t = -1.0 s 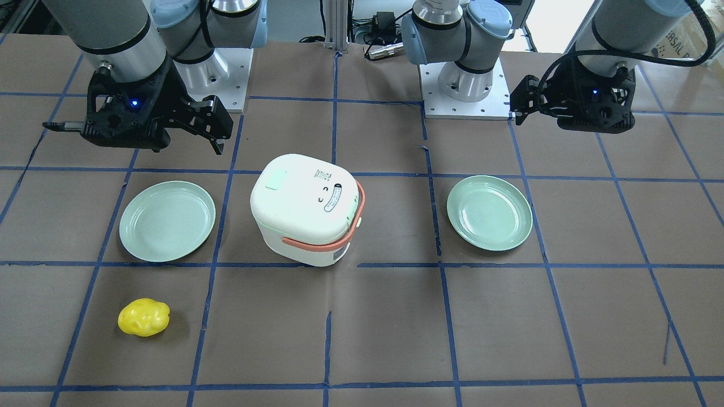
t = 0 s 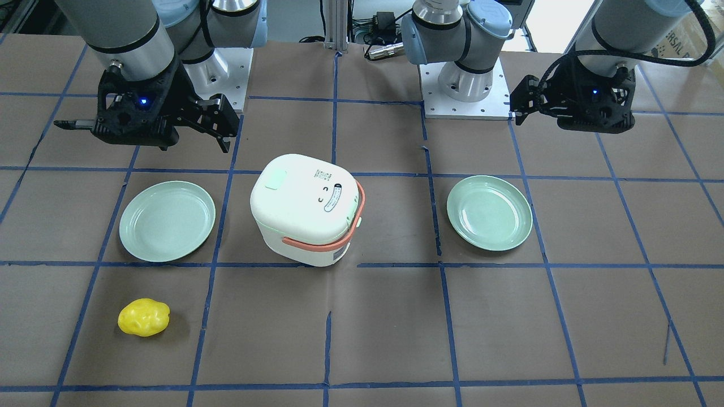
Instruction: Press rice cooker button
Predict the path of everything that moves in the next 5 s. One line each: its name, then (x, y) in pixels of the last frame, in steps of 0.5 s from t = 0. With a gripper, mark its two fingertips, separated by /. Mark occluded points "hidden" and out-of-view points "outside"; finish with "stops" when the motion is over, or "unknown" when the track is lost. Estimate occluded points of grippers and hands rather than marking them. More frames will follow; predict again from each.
robot's right gripper: (225, 148)/(168, 147) (242, 146)/(192, 143) (257, 166)/(247, 166) (269, 173)/(266, 173) (270, 175)/(268, 175) stops

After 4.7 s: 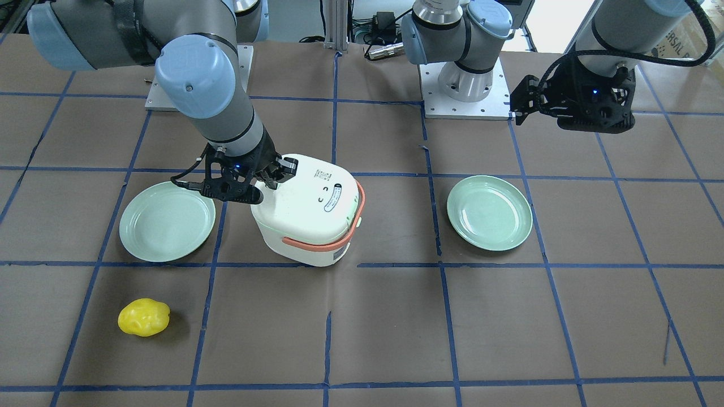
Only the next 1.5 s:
white rice cooker lid: (305, 196) (307, 188) (318, 183) (336, 180)
robot's right gripper: (273, 182)/(271, 182) (273, 176)/(257, 174) (258, 171)/(205, 166) (232, 166)/(176, 164)

